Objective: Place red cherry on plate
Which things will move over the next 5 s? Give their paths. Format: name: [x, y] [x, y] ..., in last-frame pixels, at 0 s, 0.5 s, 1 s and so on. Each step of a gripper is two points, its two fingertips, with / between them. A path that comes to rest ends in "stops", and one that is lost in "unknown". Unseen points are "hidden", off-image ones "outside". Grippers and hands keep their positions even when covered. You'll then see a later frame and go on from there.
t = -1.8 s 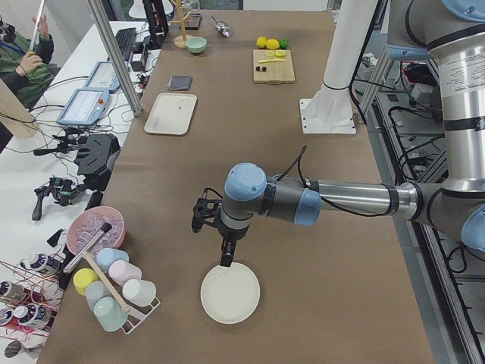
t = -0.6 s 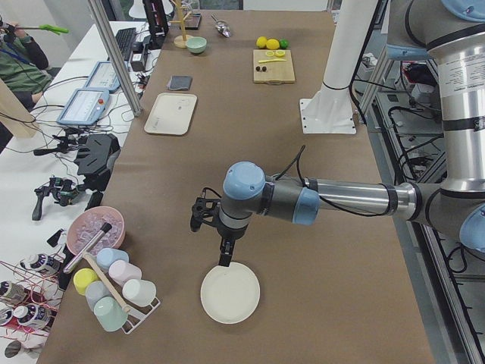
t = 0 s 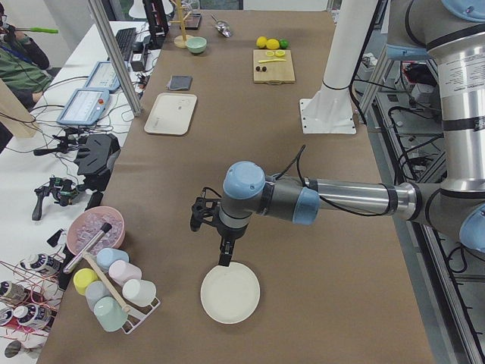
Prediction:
left gripper: [224, 265]/[225, 262] [223, 265]/[224, 261] [223, 273]/[224, 269] [225, 290]/[226, 286] [228, 311]/[229, 307] [232, 329]/[233, 324] [239, 340]/[240, 335] [245, 348]/[245, 343] [247, 347]/[248, 342] [249, 346]/[250, 342] [251, 346]/[252, 341]

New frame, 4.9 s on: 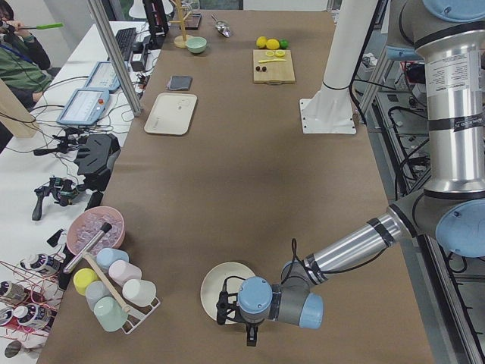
round cream plate: [230, 293] [230, 293] [229, 294] [227, 294] [225, 294] [224, 292] [227, 287] [230, 281] [231, 267] [220, 220] [210, 173]
left gripper: [251, 346]/[252, 341] [252, 345]/[252, 341] [252, 345]/[253, 340] [246, 342]/[247, 337] [240, 338]/[240, 334] [234, 335]/[235, 330] [232, 330]/[233, 326] [230, 325]/[231, 321] [227, 310]/[228, 306] [220, 255]/[221, 251] [214, 199]/[214, 196]

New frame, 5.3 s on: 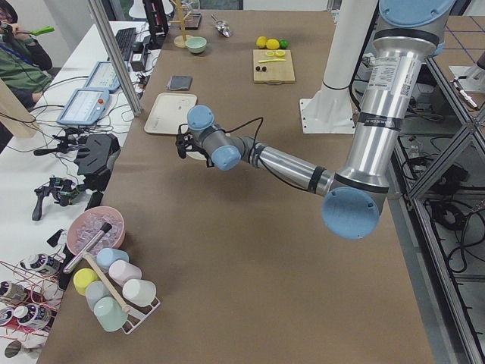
round cream plate: [204, 146] [217, 131] [230, 116] [237, 111] stops
left gripper: [210, 167]/[211, 164] [224, 149]/[224, 147] [237, 132]/[238, 129] [244, 124]/[245, 122] [243, 126]/[243, 123] [239, 125]/[240, 122] [235, 124]/[236, 121] stops
right gripper: outside outside outside [234, 23]/[234, 21] [240, 33]/[240, 31] [248, 47]/[248, 45] [256, 61]/[256, 58] [262, 69]/[262, 66] [263, 70]/[263, 67] [262, 70]/[262, 67] [260, 67]/[260, 65]

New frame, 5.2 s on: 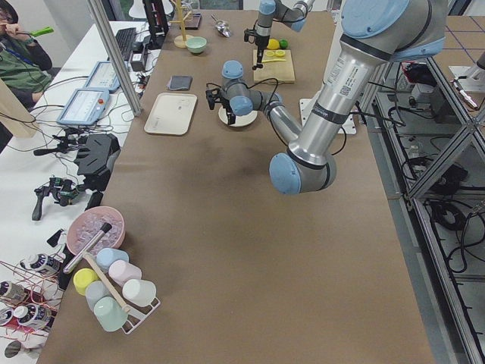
dark red cherry: [255, 67] [246, 85] hidden hidden hidden hidden [243, 114] stops
dark red cherry: [260, 66] [252, 84] hidden hidden hidden hidden [249, 116] stops
left gripper: [231, 125]/[232, 123] [218, 136]/[219, 134] [214, 141]/[215, 138] [211, 145]/[213, 142] [206, 149]/[208, 146] [199, 153]/[201, 151] [192, 157]/[194, 155] [187, 181]/[189, 178] [188, 211]/[189, 207] [193, 243]/[194, 240] [197, 268]/[198, 264]
right gripper: [259, 67]/[259, 64] [251, 84]/[251, 81] [249, 95]/[249, 92] [247, 105]/[248, 102] [243, 98]/[244, 95] [239, 81]/[239, 78] [235, 65]/[235, 62] [234, 41]/[234, 38] [234, 28]/[234, 26] outside outside

